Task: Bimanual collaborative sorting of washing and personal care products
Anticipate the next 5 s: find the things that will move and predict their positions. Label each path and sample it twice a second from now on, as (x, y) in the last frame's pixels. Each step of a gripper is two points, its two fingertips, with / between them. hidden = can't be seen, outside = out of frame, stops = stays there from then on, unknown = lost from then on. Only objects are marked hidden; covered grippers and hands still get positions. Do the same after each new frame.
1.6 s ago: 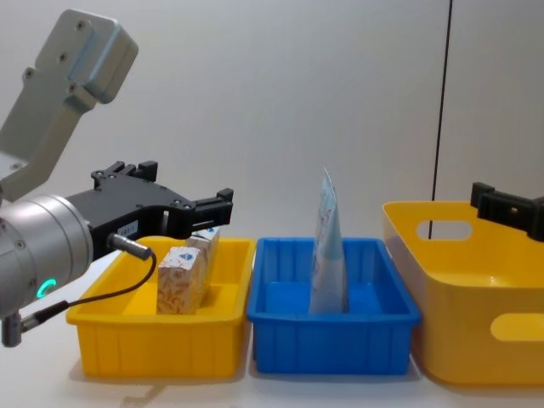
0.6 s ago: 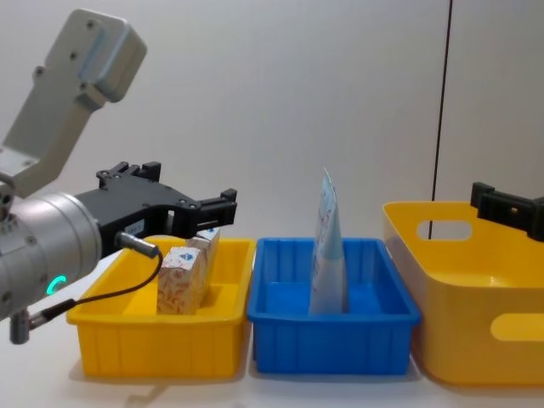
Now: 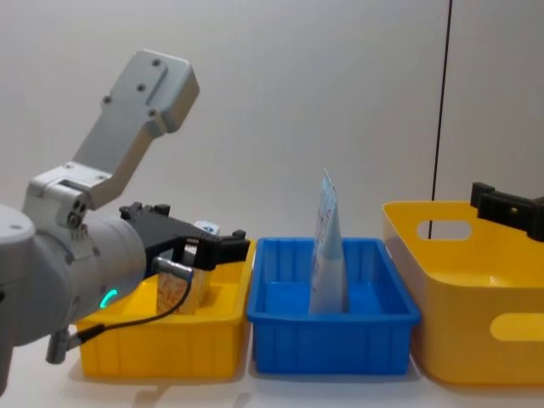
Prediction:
left gripper: (163, 212)/(242, 245) (140, 224)/(221, 259) (129, 231)/(210, 262) (137, 232)/(215, 255) (146, 241)/(222, 260) (158, 252)/(231, 270) (153, 254)/(225, 271) (144, 256)/(218, 271) (142, 257)/(215, 272) (140, 258)/(213, 273) (143, 269)/(211, 280)

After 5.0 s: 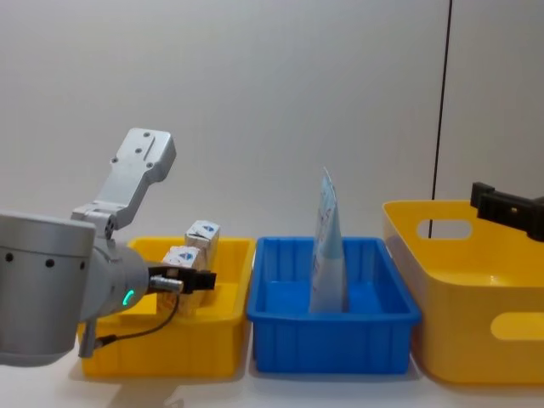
white tissue pack with red floral print: (181, 284) (172, 284) (161, 281) (147, 265) (147, 225) (164, 198) (190, 193) (222, 209) (254, 224) (281, 243) (294, 256)
left gripper: (143, 269)/(211, 280) (146, 272)/(197, 282) (145, 268)/(183, 277) (132, 246)/(170, 254) (130, 203)/(168, 214) (148, 172)/(183, 184) (177, 160)/(209, 177) (209, 168)/(240, 194) (241, 177)/(271, 210) (270, 191)/(297, 230) (285, 201)/(308, 244)

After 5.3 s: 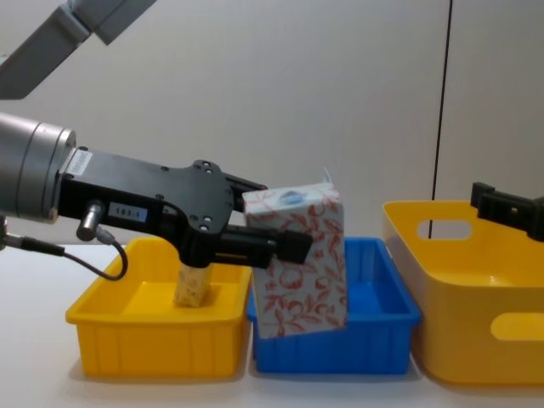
right gripper: (475, 195)/(542, 184) (468, 186)/(538, 176) (457, 186)/(517, 168) (443, 192)/(488, 162) (427, 216)/(451, 172) (403, 247)/(409, 194) (375, 262)/(376, 205) (365, 268)/(363, 209) (354, 274)/(351, 214) (339, 283)/(336, 221) (319, 297)/(316, 231)

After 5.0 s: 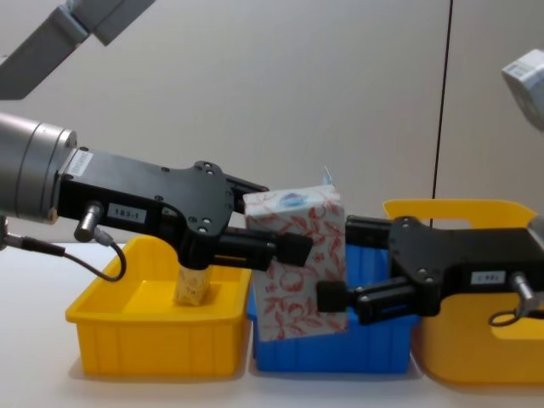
white tissue pack with red floral print: (297, 263) (296, 261) (295, 259) (307, 250) (327, 235) (346, 220) (407, 217) (462, 198) (494, 182) (509, 179) (518, 179)
left gripper: (289, 207)/(311, 250) (289, 205)/(311, 248) (289, 204)/(310, 247) (291, 203)/(311, 252) (294, 203)/(311, 260) (297, 203)/(312, 269) stops
right gripper: (319, 297)/(316, 231) (297, 297)/(299, 239) (276, 298)/(282, 248) (277, 290)/(286, 244) (294, 275)/(304, 233) (311, 260)/(321, 222) (370, 256)/(378, 219) (424, 231)/(439, 199) (459, 210)/(479, 184) (479, 202)/(503, 181) (491, 198)/(521, 181)

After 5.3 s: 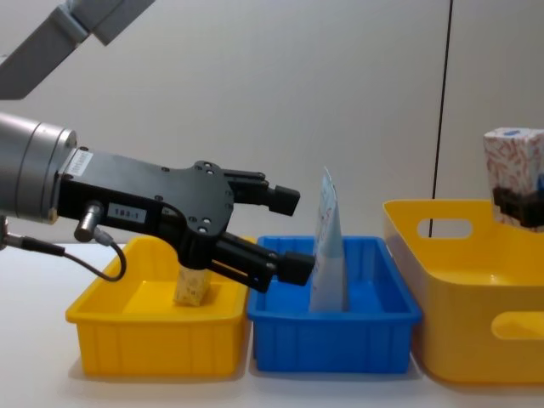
white tissue pack with red floral print: (520, 179) (504, 174) (489, 178) (480, 218) (471, 257) (462, 264) (453, 263) (445, 280) (450, 291) stops
right gripper: (496, 196)/(528, 182) (482, 192)/(514, 180) (468, 187)/(503, 176) (451, 181)/(499, 168) (434, 175)/(496, 160) (420, 158)/(485, 143) (406, 139)/(471, 125) (391, 163)/(460, 148) (380, 191)/(451, 174) (363, 218)/(432, 196) (342, 237)/(407, 211)

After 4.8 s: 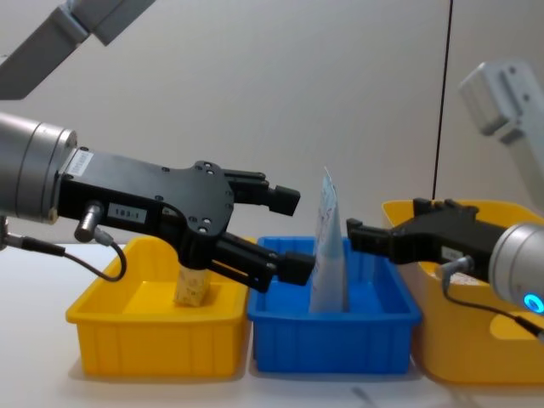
light blue and white tube: (329, 259) (329, 259) (329, 259) (329, 259) (329, 259) (329, 259) (330, 258) (330, 229) (360, 152) (412, 114) (474, 137)
right gripper: (350, 233)/(416, 207) (330, 243)/(393, 216) (316, 247)/(378, 220) (306, 244)/(368, 218) (303, 237)/(353, 215) (311, 229)/(338, 216) (322, 234)/(332, 217) (325, 196)/(335, 179) (359, 115)/(368, 100) (414, 82)/(422, 64) (473, 113)/(476, 92)

